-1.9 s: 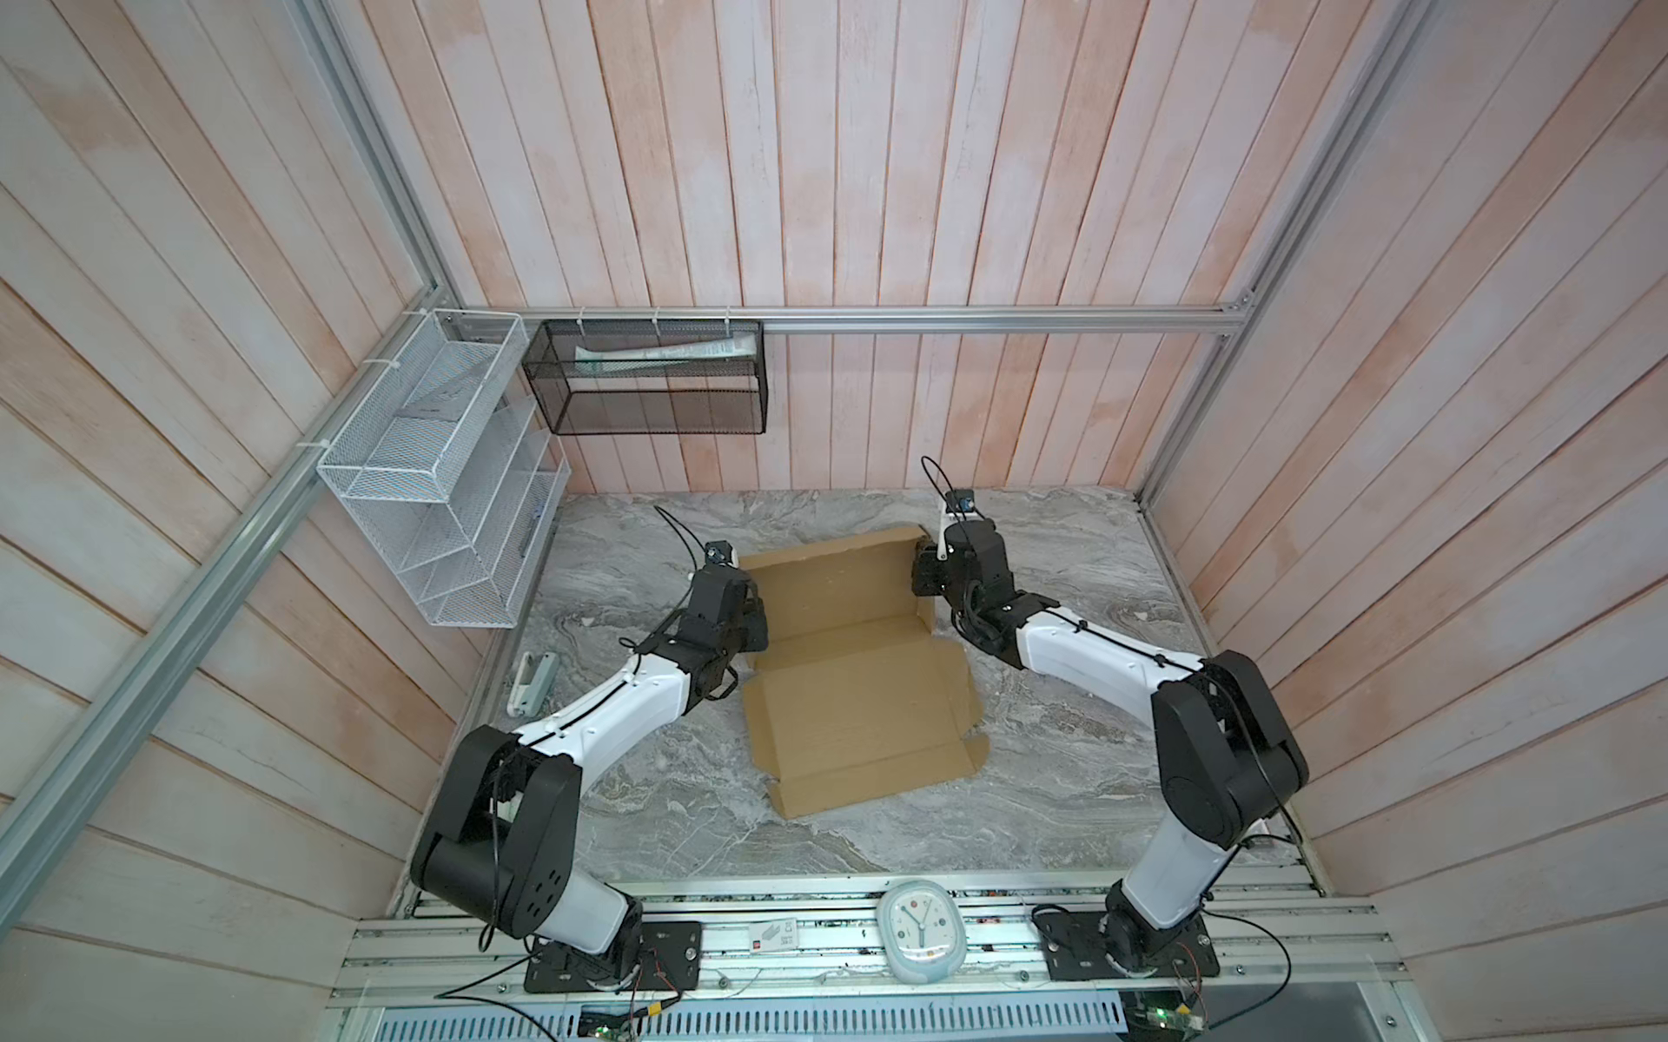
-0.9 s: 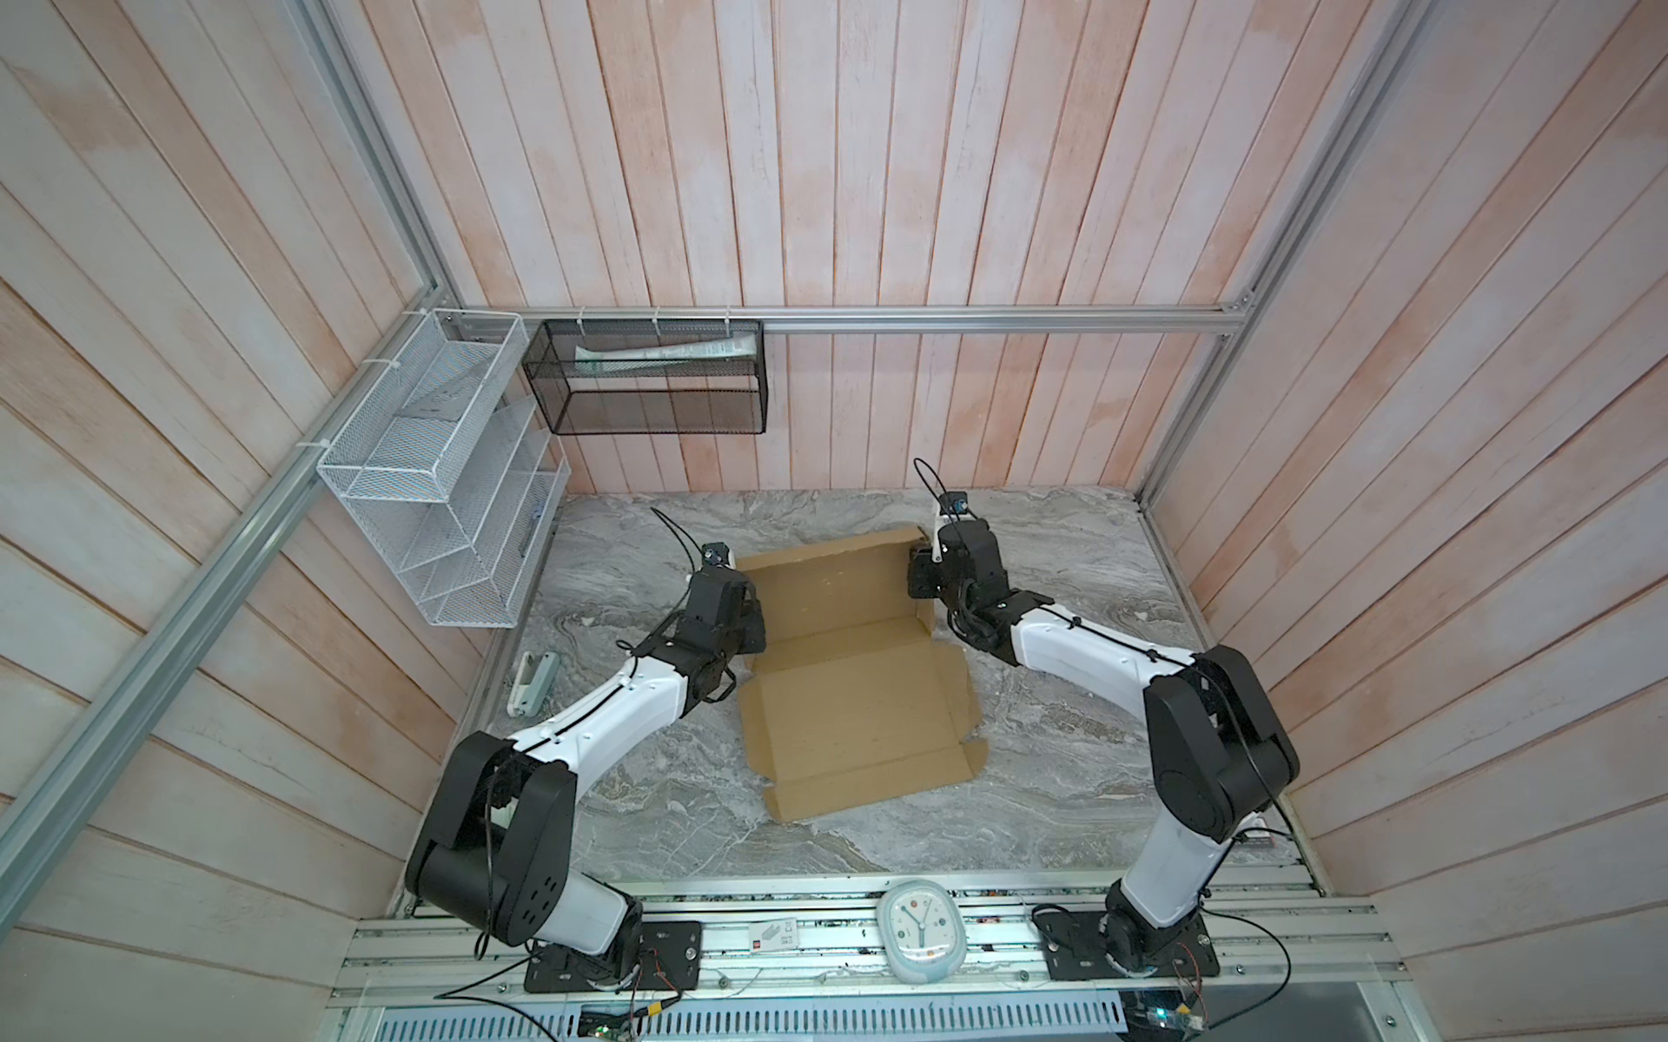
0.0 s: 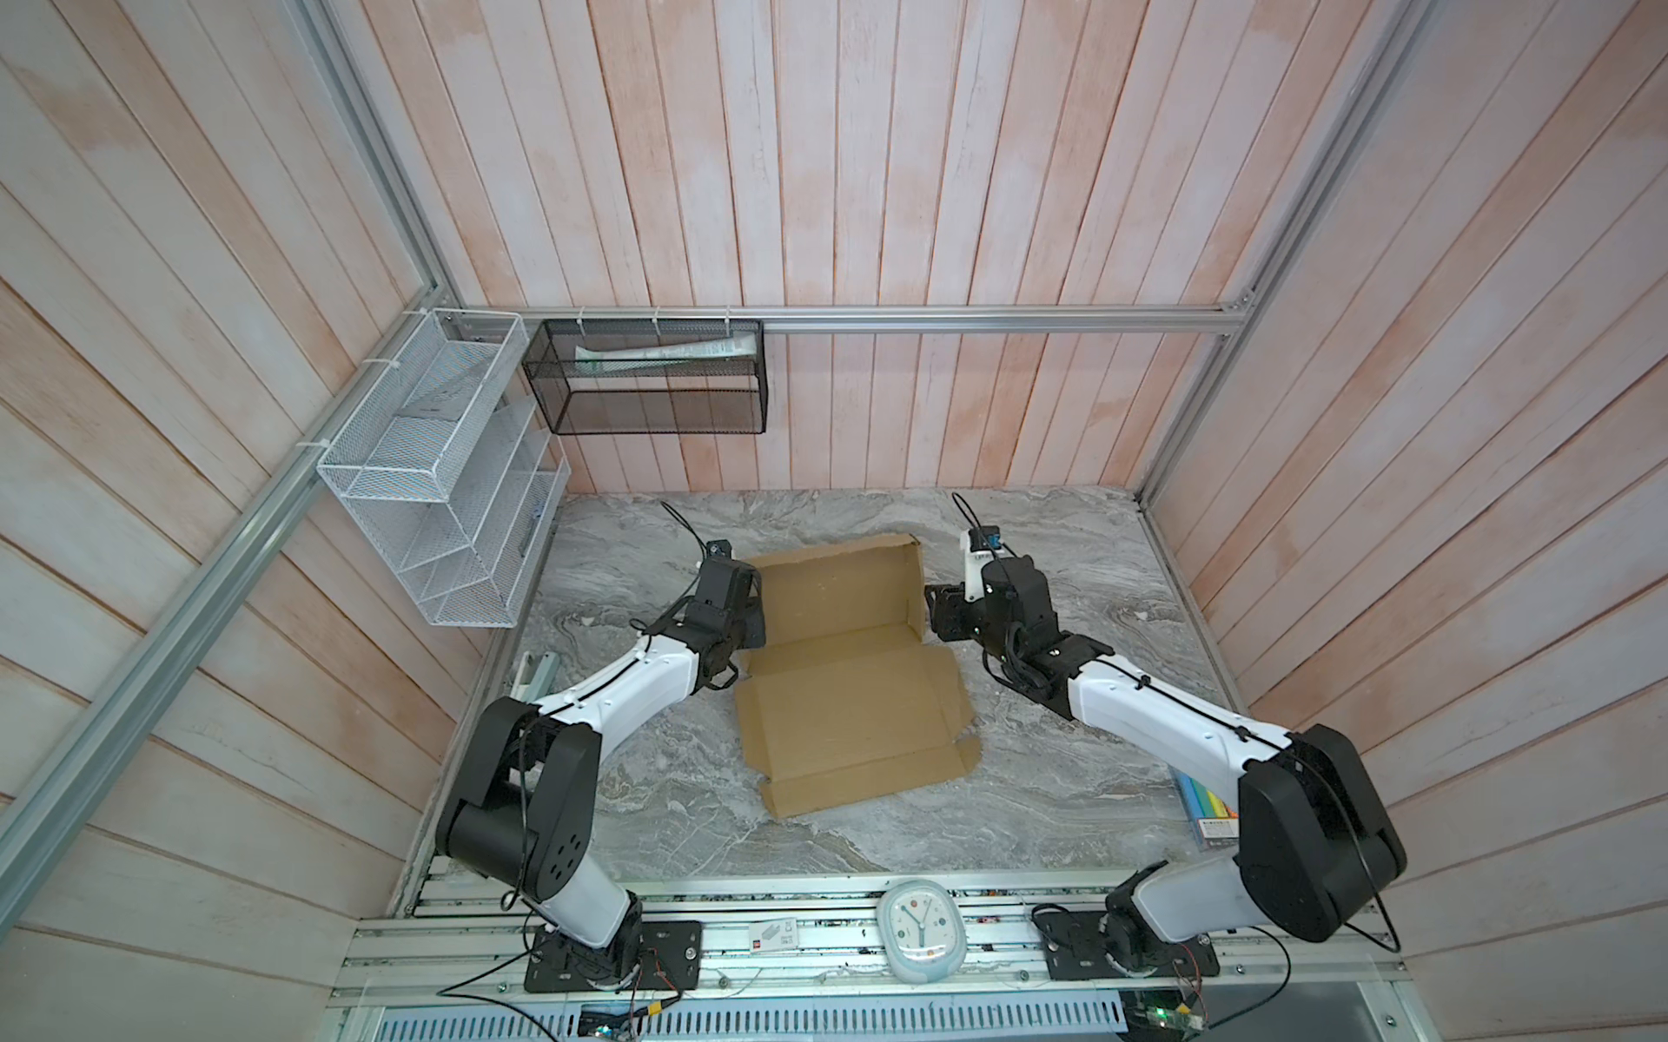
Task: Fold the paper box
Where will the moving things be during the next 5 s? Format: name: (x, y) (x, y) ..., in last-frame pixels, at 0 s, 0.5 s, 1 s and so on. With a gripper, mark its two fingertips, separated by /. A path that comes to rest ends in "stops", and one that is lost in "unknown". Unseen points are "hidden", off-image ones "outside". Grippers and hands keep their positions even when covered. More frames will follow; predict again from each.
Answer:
brown cardboard box: (850, 675) (847, 678) (845, 681) (844, 681) (844, 679) (843, 672) (840, 660) (837, 644) (836, 626) stops
robot's right gripper: (927, 589)/(960, 587) (951, 585)/(983, 586) (925, 575)/(953, 574) (912, 593)/(933, 592) (911, 595)/(921, 595) (907, 598)/(914, 599) (904, 604)/(914, 604) (900, 604)/(915, 605) (899, 600)/(916, 600) (900, 589)/(919, 589) (901, 562)/(921, 561)

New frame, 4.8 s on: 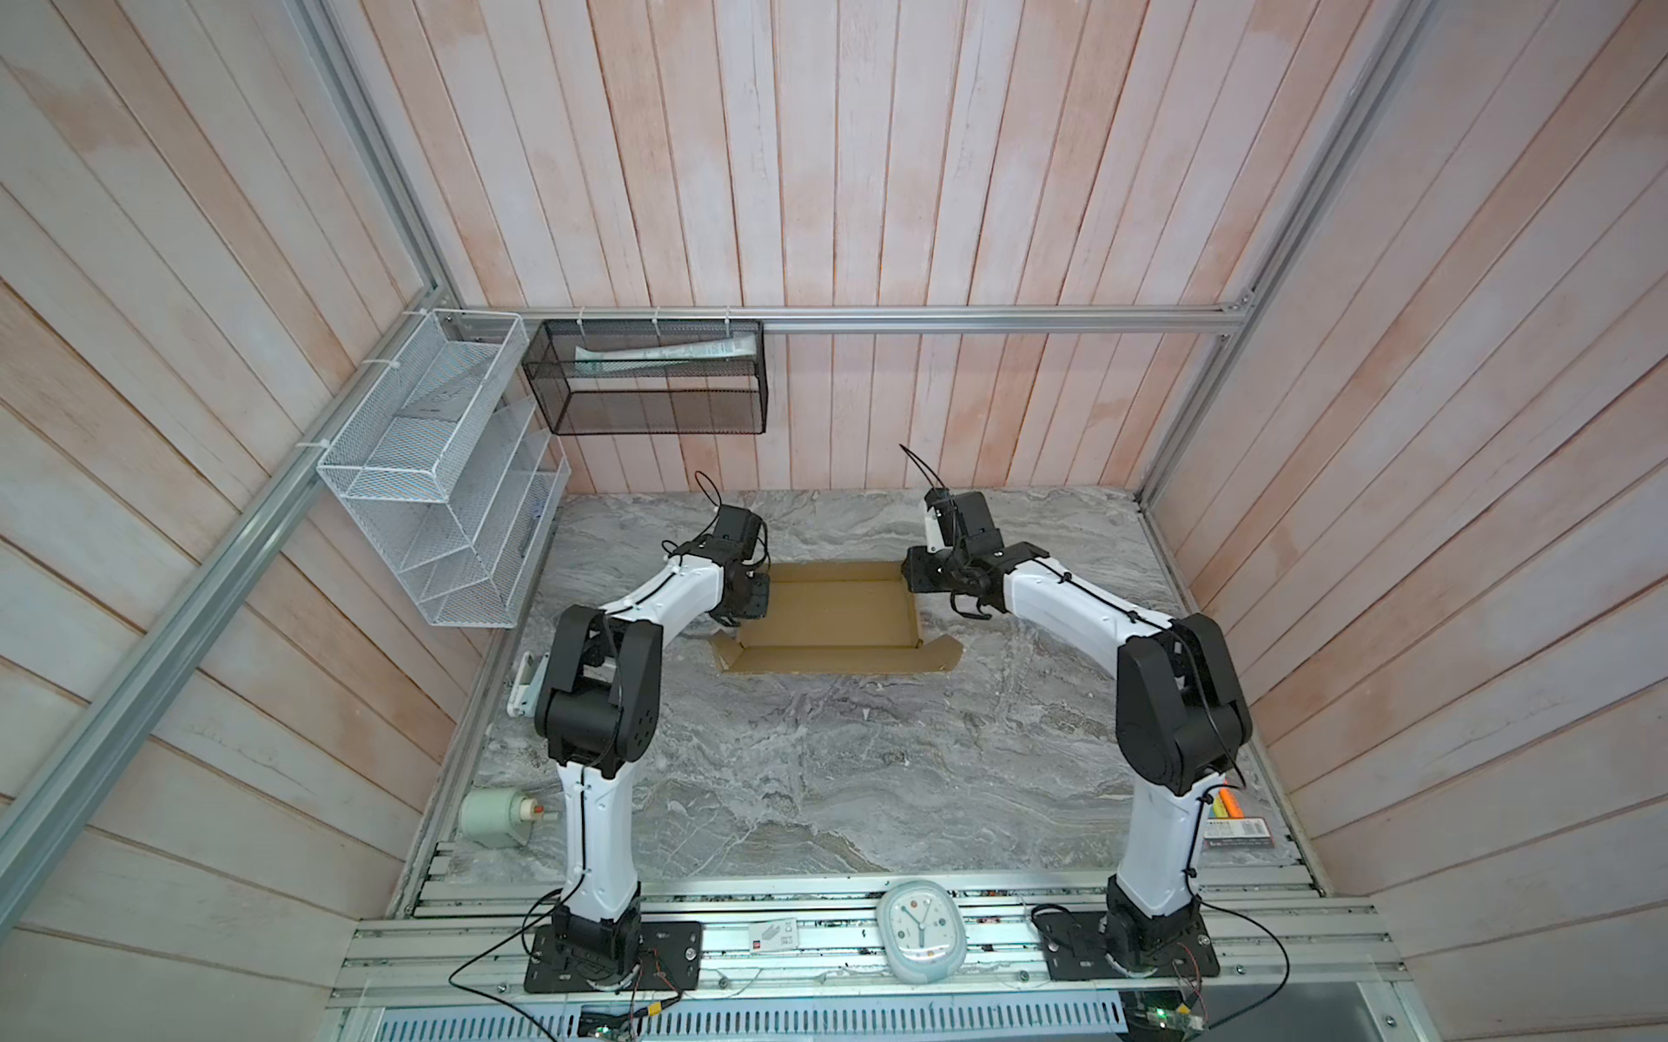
robot's left gripper: (734, 602)/(754, 604) (730, 550)/(752, 551) (705, 532)/(730, 531) (693, 599)/(715, 596) (696, 676)/(718, 669) (721, 728)/(742, 720) (743, 735)/(762, 726) (756, 716)/(773, 706) (745, 681)/(762, 669) (744, 649)/(760, 638) (758, 612)/(774, 602)
robot's right gripper: (902, 568)/(922, 567) (898, 567)/(917, 566) (893, 562)/(912, 561) (891, 557)/(910, 554) (894, 561)/(912, 557) (895, 565)/(910, 561) (894, 586)/(906, 582) (890, 612)/(900, 608) (882, 618)/(891, 613) (878, 635)/(886, 630) (867, 641)/(875, 637)

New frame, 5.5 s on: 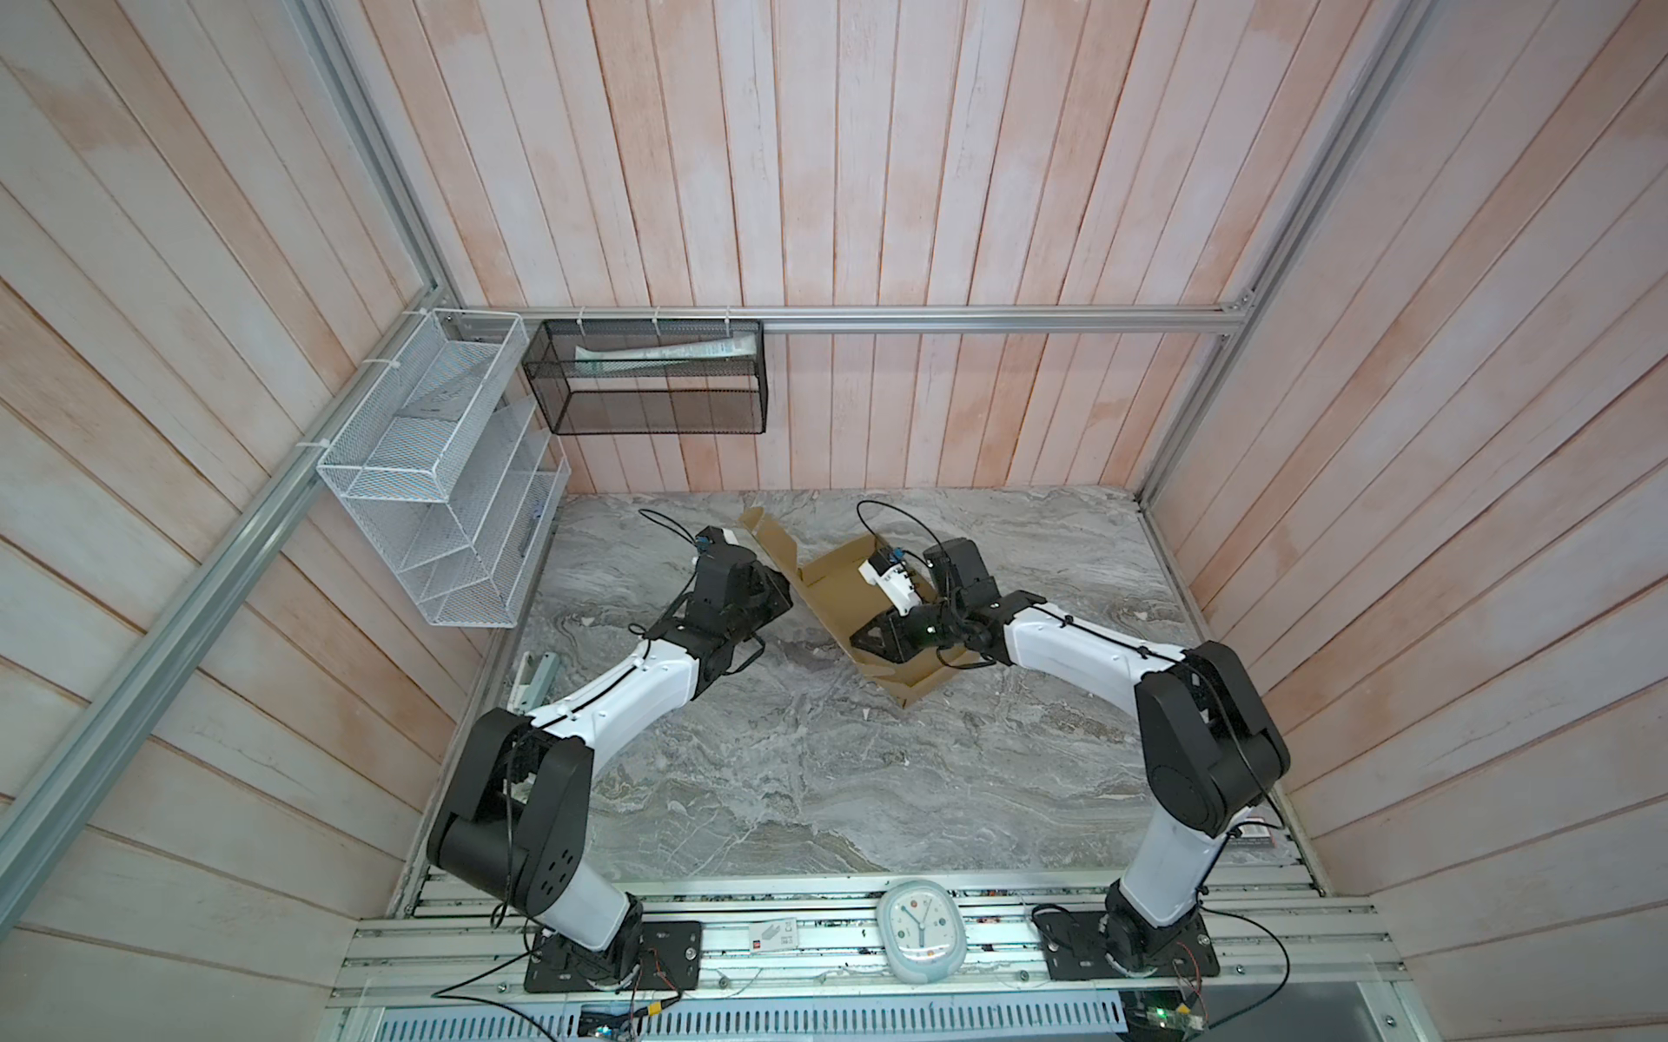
robot's left gripper: (772, 588)/(787, 578) (803, 563)/(816, 555) (831, 527)/(844, 520) (807, 577)/(821, 571) (768, 600)/(785, 593) (731, 635)/(750, 627) (746, 655)/(766, 646) (760, 663)/(780, 655) (773, 658)/(787, 653) (781, 648)/(783, 647) (773, 636)/(774, 636)
robot's right gripper: (851, 641)/(858, 637) (835, 642)/(841, 639) (828, 625)/(835, 623) (852, 620)/(859, 618) (890, 625)/(897, 624) (907, 623)/(914, 622) (906, 620)/(913, 619) (905, 620)/(912, 619) (908, 623)/(915, 623) stops

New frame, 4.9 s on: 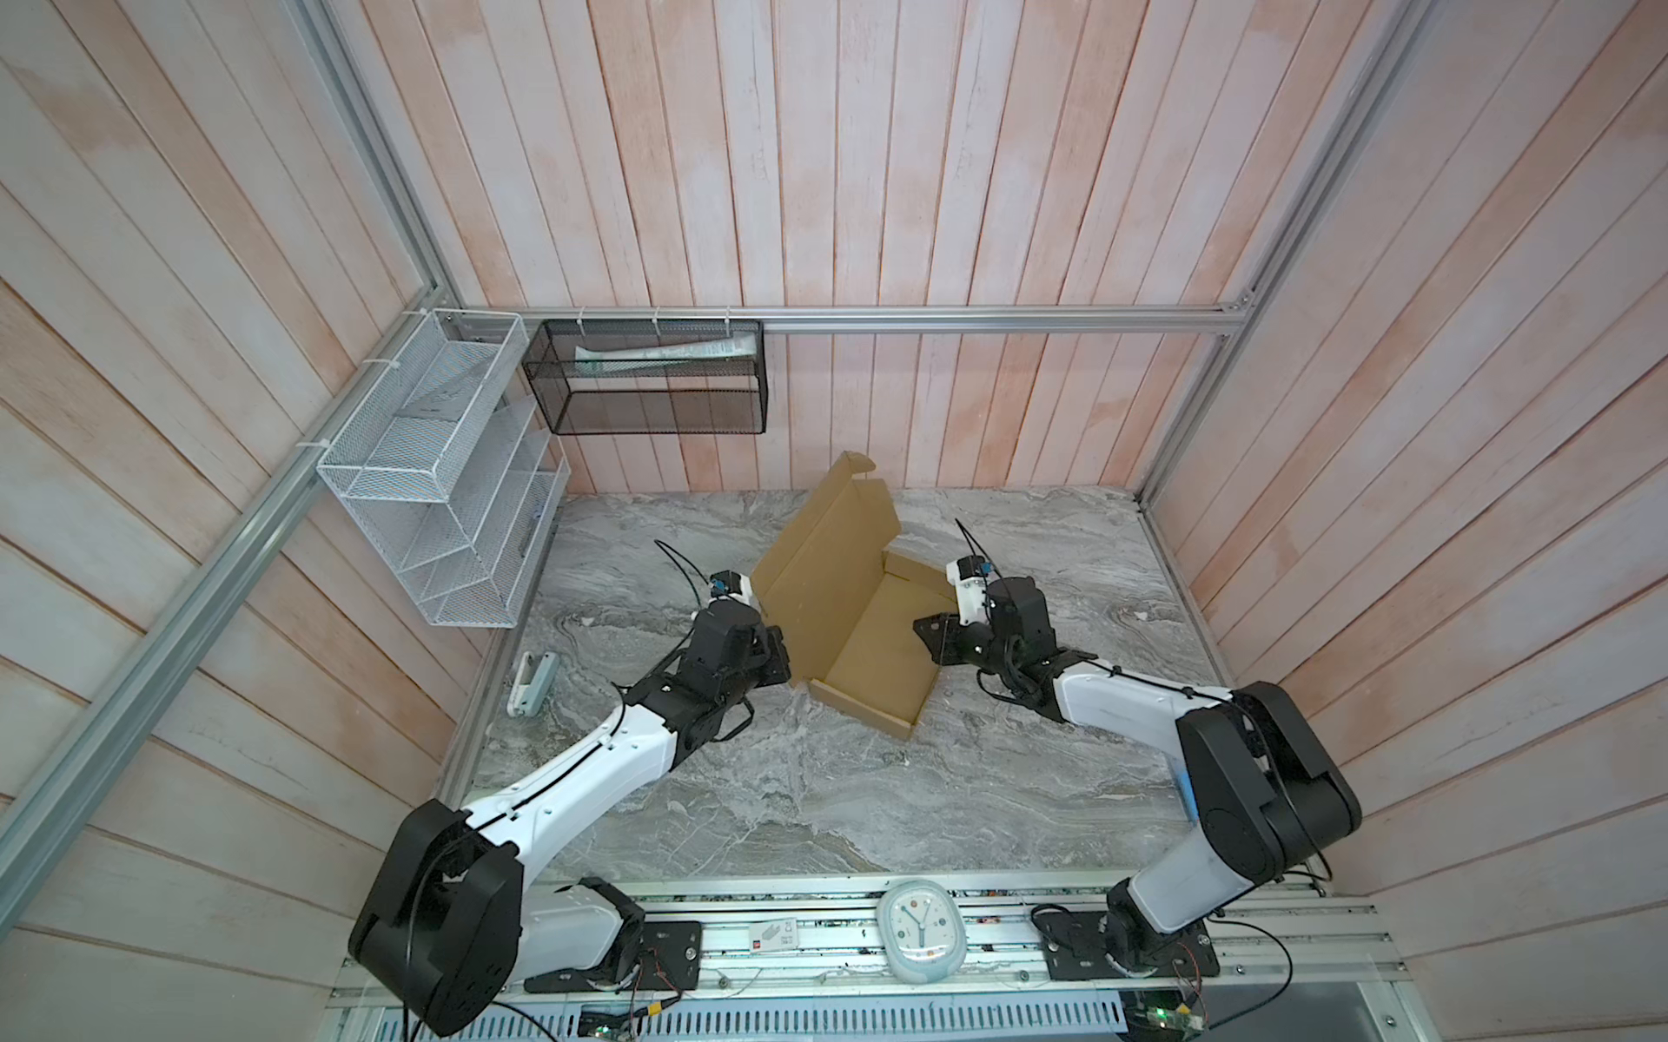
robot's left gripper: (776, 639)/(776, 639) (776, 634)/(776, 634) (784, 634)/(784, 634) (786, 639)/(787, 640) (789, 637)/(789, 637) (790, 633)/(790, 633) (789, 622)/(790, 623) (785, 619)/(786, 619) (776, 609)/(777, 609) (756, 583)/(760, 584) (755, 569)/(756, 569)
robot's right gripper: (915, 624)/(922, 624) (933, 592)/(954, 591) (917, 534)/(940, 524) (905, 529)/(925, 516) (899, 519)/(917, 505) (896, 515)/(908, 505) (900, 542)/(908, 535) (911, 523)/(918, 517) (924, 528)/(926, 527) (930, 550)/(932, 549) (935, 575)/(937, 574)

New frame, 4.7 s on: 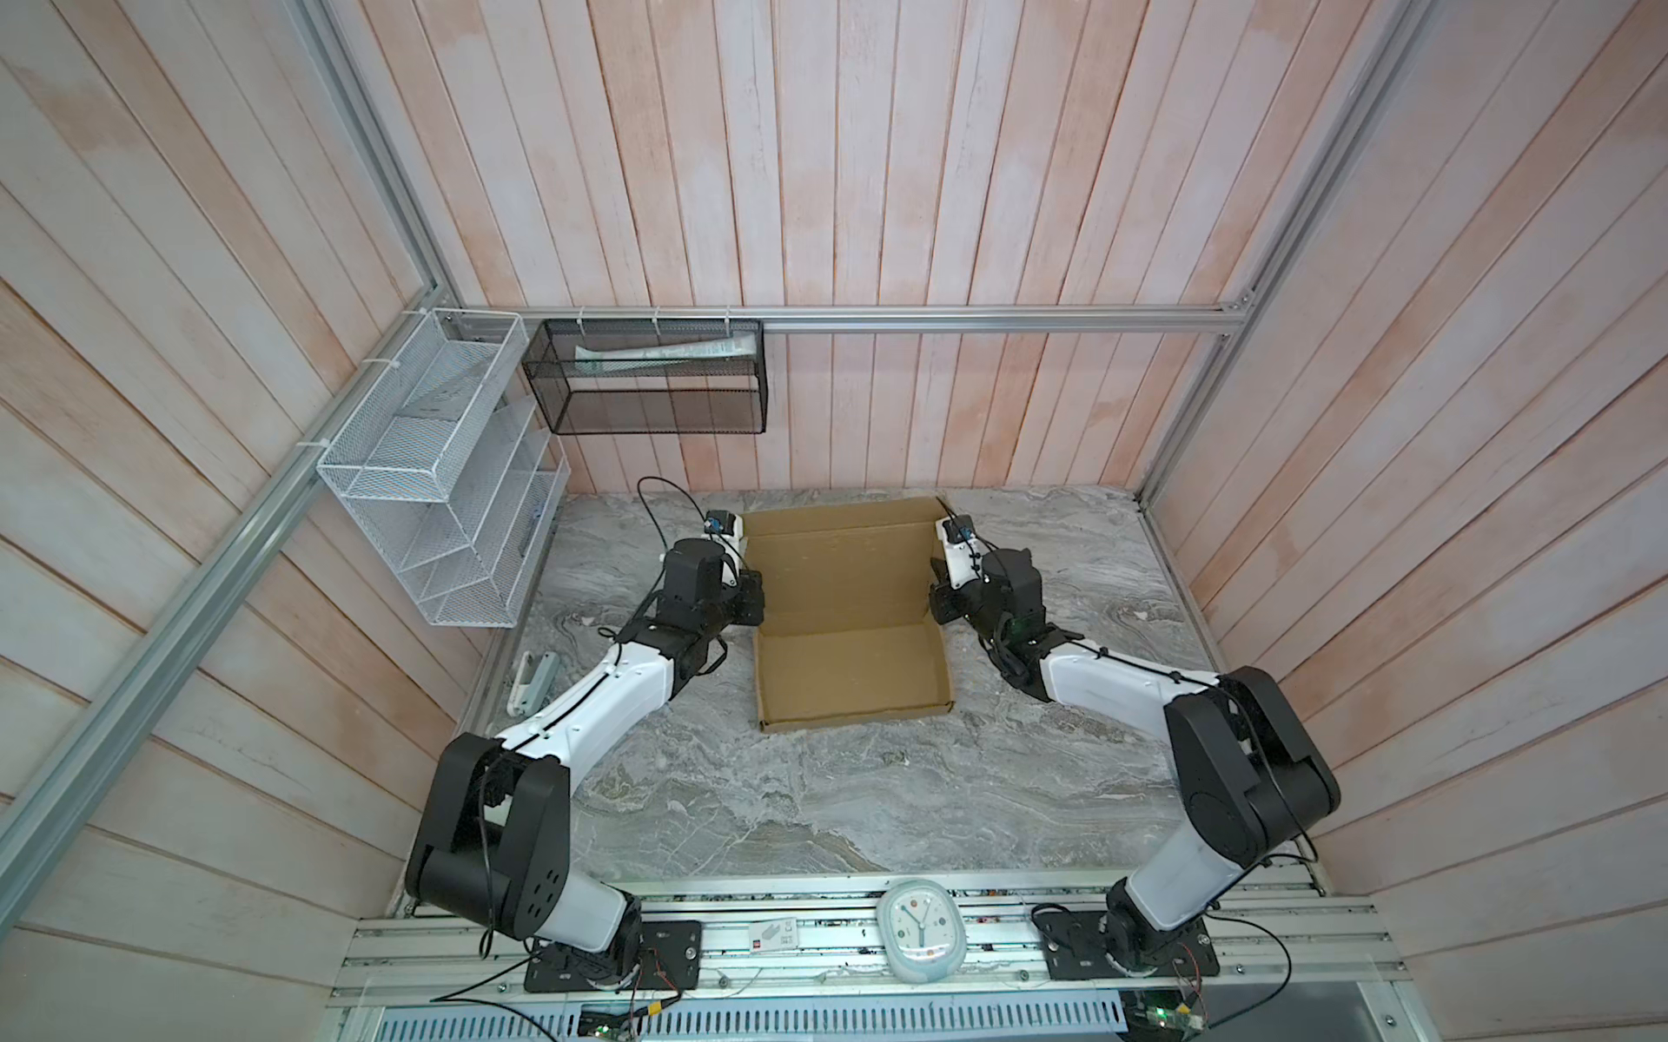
brown cardboard box: (850, 615) (845, 617) (851, 615) (859, 613) (863, 613) (863, 614) (861, 619) (856, 630) (852, 641) (850, 652) (850, 659)
robot's right gripper: (931, 562)/(933, 561) (936, 574)/(939, 573) (935, 567)/(943, 565) (947, 549)/(957, 546) (951, 545)/(953, 545) (949, 547)/(950, 546) (946, 551)/(948, 551) (945, 572)/(946, 571) (944, 585)/(945, 585) (945, 599)/(945, 598) (944, 604)/(947, 603)

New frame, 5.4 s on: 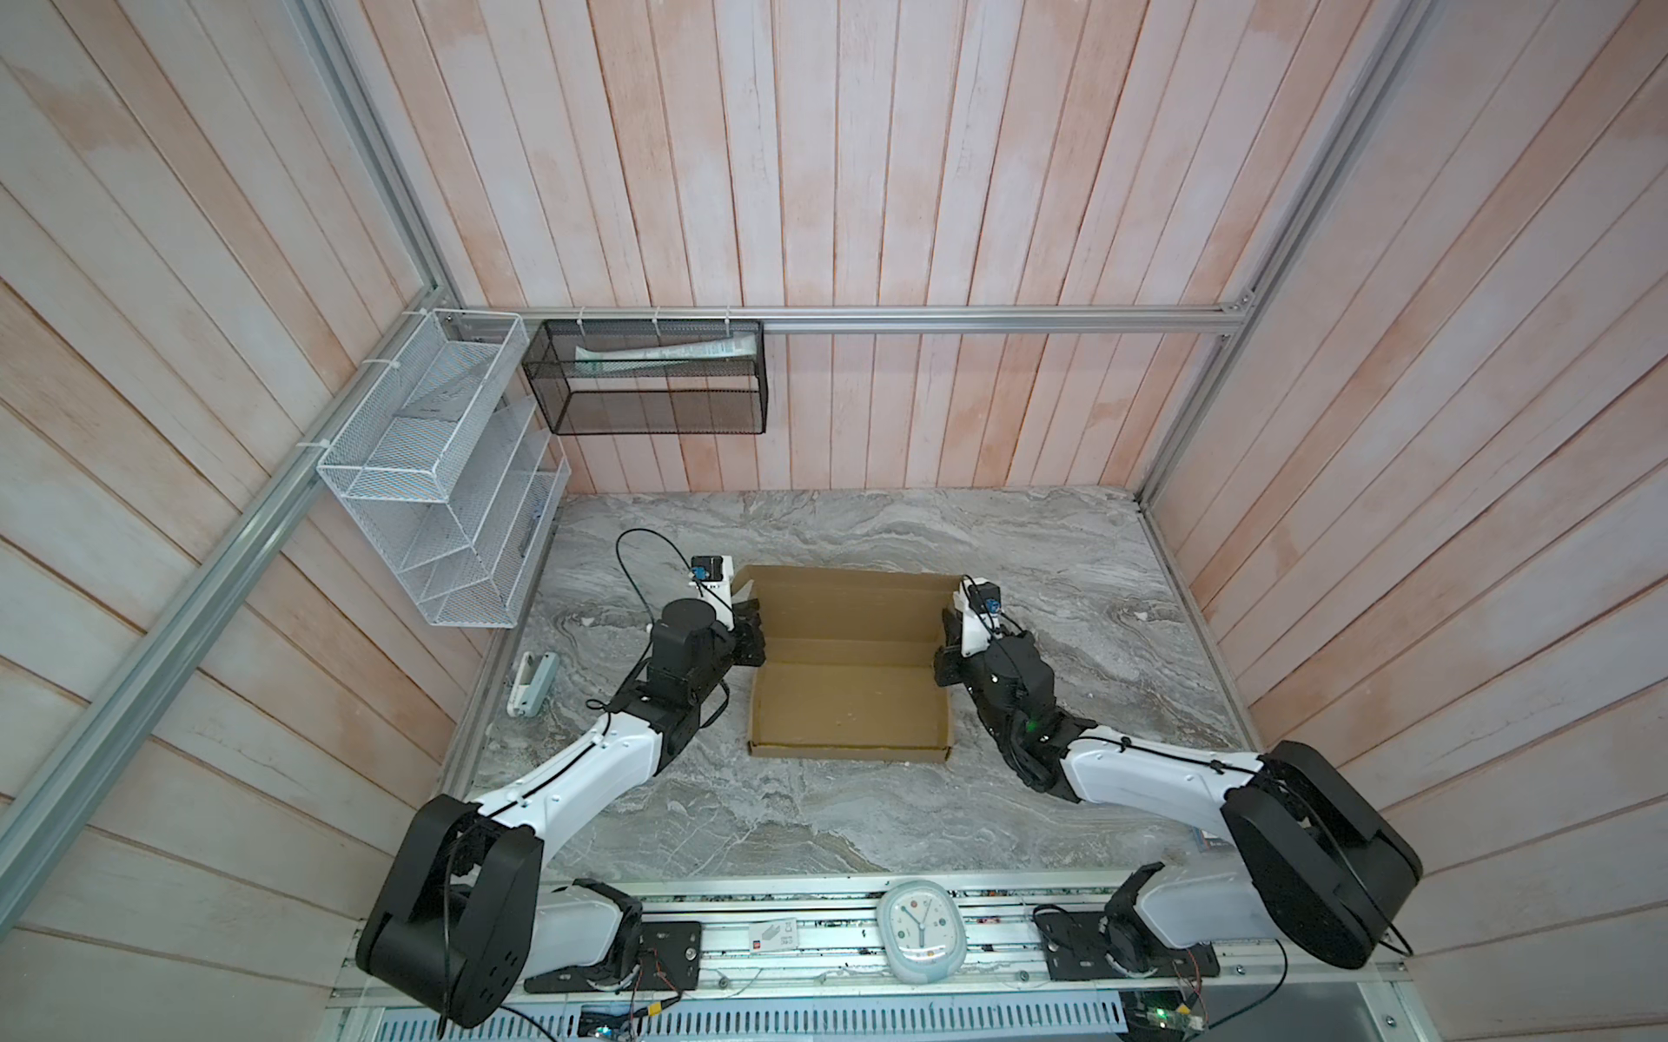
robot's right gripper: (943, 612)/(948, 611) (945, 613)/(948, 612) (941, 623)/(944, 622) (939, 630)/(944, 629) (930, 632)/(949, 628) (937, 627)/(967, 620) (941, 606)/(973, 594) (884, 626)/(910, 606) (850, 593)/(877, 552) (837, 606)/(852, 566) (830, 619)/(838, 589)

